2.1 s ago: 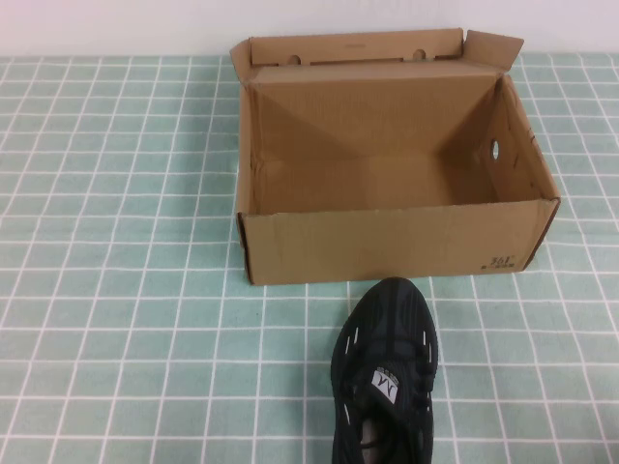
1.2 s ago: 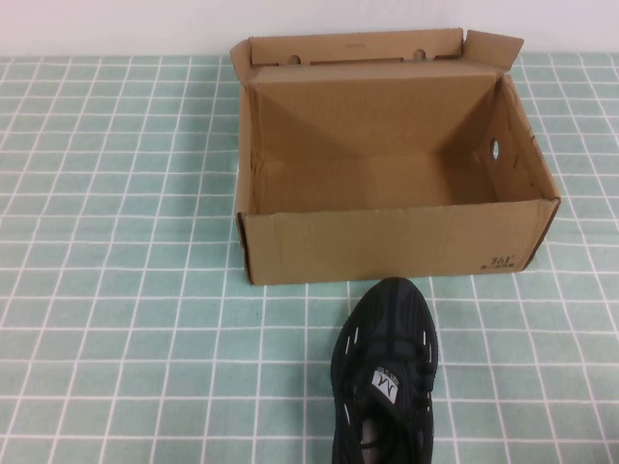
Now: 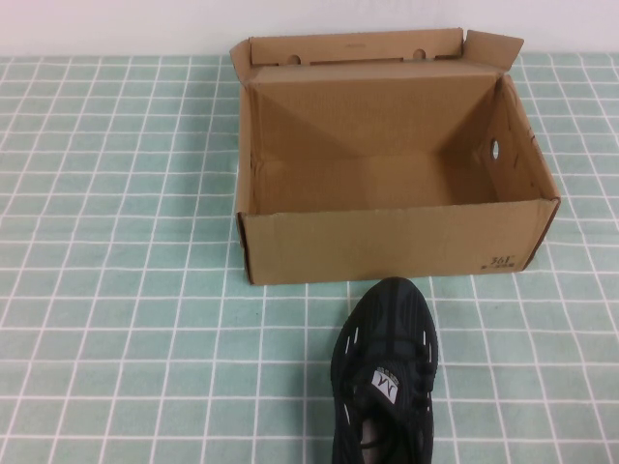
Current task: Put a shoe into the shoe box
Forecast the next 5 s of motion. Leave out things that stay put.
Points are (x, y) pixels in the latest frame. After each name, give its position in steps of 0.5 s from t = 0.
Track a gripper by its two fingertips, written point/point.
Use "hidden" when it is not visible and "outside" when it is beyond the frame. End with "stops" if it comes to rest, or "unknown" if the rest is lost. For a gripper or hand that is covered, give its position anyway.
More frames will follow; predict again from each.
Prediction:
robot's right gripper: outside outside outside outside outside (501, 321)/(502, 321) (390, 372)/(422, 329) (388, 402)/(421, 351) (415, 371)/(452, 324) (394, 355)/(428, 316) (390, 352)/(390, 351)

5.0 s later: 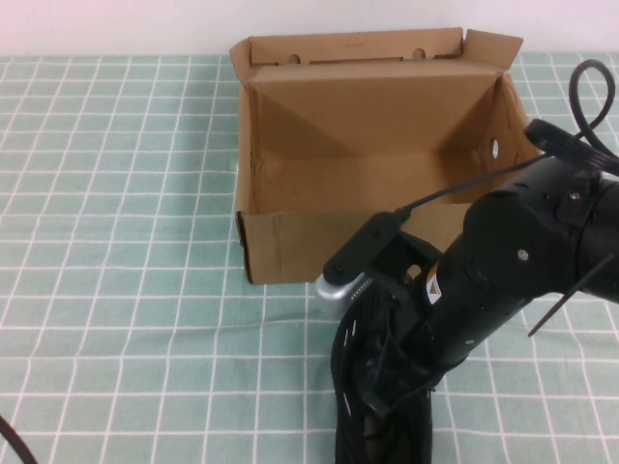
black sneaker: (384, 384) (306, 389) (247, 310) (259, 266) (288, 229) (318, 193) (305, 169) (282, 149) (270, 138) (276, 144) (287, 158)
robot's left gripper: outside outside (82, 336)/(82, 336) (112, 337)/(112, 337) (201, 348)/(201, 348) (215, 210)/(242, 228) (214, 193)/(281, 232) (207, 174)/(276, 210) (218, 123)/(298, 170) (217, 133)/(295, 167) (252, 160)/(263, 164)
robot's right gripper: (390, 352)/(390, 351) (337, 274)/(337, 274) (278, 135)/(279, 134) (316, 119)/(317, 119) (344, 81)/(345, 81) (358, 20)/(358, 20) outside outside outside outside outside

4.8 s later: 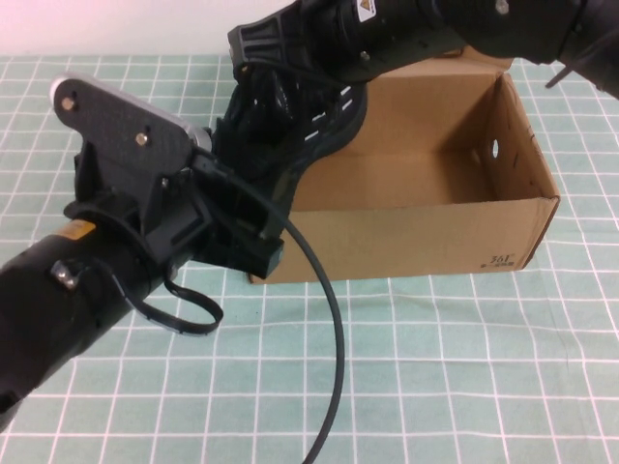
black sneaker: (280, 152) (292, 170) (290, 196) (311, 211) (237, 242) (237, 274) (248, 280) (259, 286) (264, 288) (258, 282) (255, 281)
robot's left gripper: (224, 143)/(286, 167) (260, 166)/(266, 168) (267, 174)/(272, 176) (287, 188)/(291, 191) (202, 203)/(205, 206) (194, 233)/(195, 237) (195, 218)/(196, 221) (227, 246)/(228, 250) (227, 244)/(228, 249) (225, 239)/(226, 243) (224, 238)/(226, 242)
robot's right gripper: outside outside outside (408, 60)/(434, 6) (436, 157)/(453, 101) (425, 232)/(439, 176) (381, 255)/(411, 165) (333, 280)/(361, 184) (319, 296)/(344, 209) (333, 252)/(333, 252) (333, 251)/(333, 251)

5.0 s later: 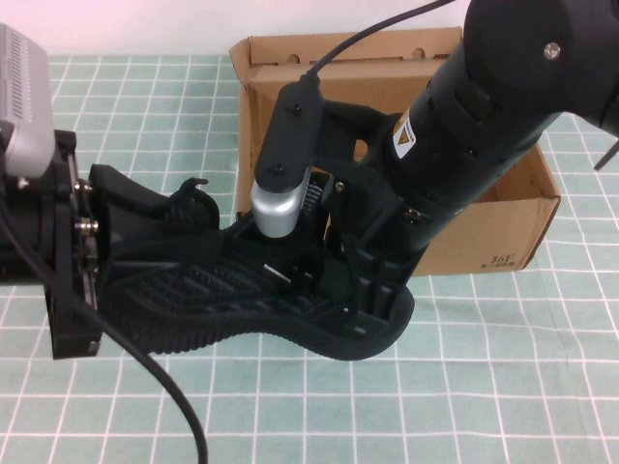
black sneaker: (255, 281) (259, 274) (274, 271) (299, 260) (327, 219) (361, 88) (373, 71) (367, 107) (367, 118) (372, 131) (373, 147)
robot's left gripper: (224, 238)/(226, 242) (223, 205)/(241, 245) (213, 185)/(241, 224) (193, 172)/(232, 203) (165, 52)/(209, 82) (89, 93)/(90, 93) (109, 128)/(109, 128) (104, 124)/(104, 124) stops
robot's right gripper: (333, 251)/(333, 251) (328, 245)/(329, 245) (349, 247)/(349, 247) (357, 242)/(358, 242) (419, 190)/(419, 190) outside (430, 10)/(430, 10) (425, 41)/(426, 40) (421, 63)/(421, 62) (420, 69)/(430, 53) outside

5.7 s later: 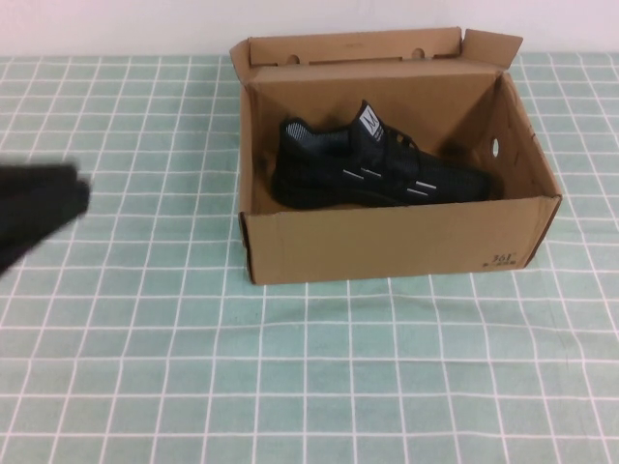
robot's left gripper: (79, 182)/(79, 182) (69, 266)/(69, 266) (78, 277)/(78, 277) (78, 277)/(78, 277) (61, 309)/(61, 309) outside outside (14, 365)/(14, 365) outside (6, 432)/(6, 432) (5, 433)/(5, 433)

